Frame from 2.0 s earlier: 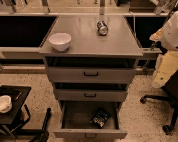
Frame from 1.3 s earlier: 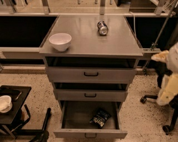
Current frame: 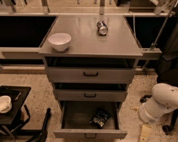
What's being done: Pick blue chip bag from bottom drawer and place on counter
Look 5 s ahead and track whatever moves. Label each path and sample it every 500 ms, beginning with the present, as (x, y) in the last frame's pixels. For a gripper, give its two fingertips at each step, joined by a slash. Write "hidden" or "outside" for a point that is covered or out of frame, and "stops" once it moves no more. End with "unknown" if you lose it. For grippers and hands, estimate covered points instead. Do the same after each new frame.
robot gripper with yellow fingers: (132, 108)/(141, 141) (131, 104)/(137, 138) (135, 100)/(140, 136) (138, 102)/(141, 138) (137, 104)/(137, 137) (121, 107)/(120, 138) (107, 109)/(106, 139) (98, 109)/(96, 137) (97, 107)/(95, 134) (96, 105)/(93, 130) (96, 102)/(93, 126)

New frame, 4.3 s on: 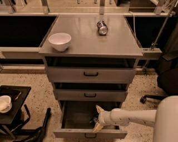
robot gripper with yellow fingers: (97, 106)/(94, 131) (96, 103)/(93, 128) (98, 102)/(94, 127) (101, 103)/(96, 127) (106, 105)/(99, 126) (106, 106)/(98, 127) (105, 107)/(97, 127) (104, 107)/(96, 126) (104, 107)/(96, 126) (104, 107)/(96, 127) (103, 109)/(97, 125)

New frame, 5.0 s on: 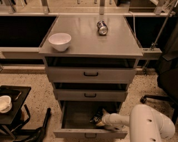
blue chip bag: (100, 116) (100, 115) (101, 114) (100, 115) (97, 118) (93, 119) (92, 117) (91, 114) (92, 112) (92, 109) (90, 105)
robot gripper with yellow fingers: (103, 109)/(97, 125) (102, 112)/(98, 121) (101, 113)/(98, 119) (100, 114)/(98, 119) (97, 116)/(96, 120) (95, 116)/(94, 120) (93, 114)/(92, 119) (92, 113)/(92, 117) (93, 112)/(93, 117) (93, 111)/(92, 116) (90, 109)/(90, 113)

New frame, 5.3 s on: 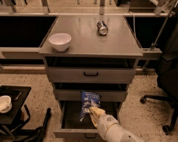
blue chip bag: (90, 105) (92, 87) (94, 62) (93, 40) (92, 32) (96, 28) (110, 16) (123, 8) (123, 21) (120, 34) (116, 42)
robot gripper with yellow fingers: (90, 108)/(90, 113) (91, 91)/(91, 96) (92, 67)/(92, 71) (90, 45)/(89, 50) (88, 38)/(88, 43) (92, 33)/(92, 38) (105, 21)/(104, 25) (119, 12)/(118, 17) (120, 23)/(120, 28) (118, 35)/(118, 40) (115, 42)/(116, 46)

